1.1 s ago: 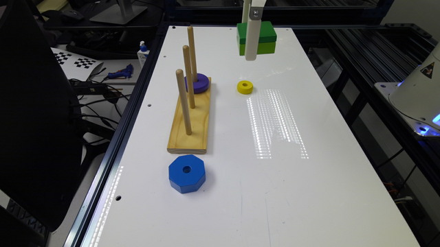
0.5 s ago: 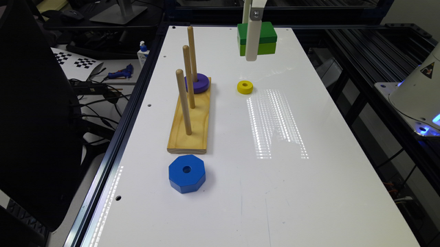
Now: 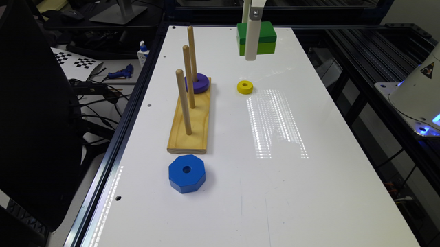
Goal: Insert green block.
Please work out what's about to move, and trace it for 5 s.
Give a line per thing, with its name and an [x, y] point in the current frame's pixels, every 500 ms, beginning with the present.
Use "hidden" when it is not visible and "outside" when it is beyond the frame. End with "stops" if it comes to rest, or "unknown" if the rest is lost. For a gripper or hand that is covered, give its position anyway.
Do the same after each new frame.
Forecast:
green rectangular block: [256, 38] [239, 40] [217, 43] [198, 46] [190, 49] [190, 57] [190, 58] [190, 58] [185, 59] [182, 62] [181, 63]
gripper: [242, 45] [226, 47] [204, 51] [187, 52] [182, 53] [183, 63] [183, 63] [183, 63] [177, 65] [175, 66] [174, 69]

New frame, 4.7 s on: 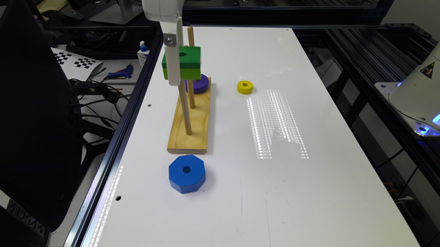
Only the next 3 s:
green rectangular block: [181, 63] [181, 64] [180, 65] [179, 66] [178, 67] [180, 75] [181, 86]
gripper: [175, 68] [174, 69] [174, 68] [171, 69] [171, 71] [173, 80] [174, 88]

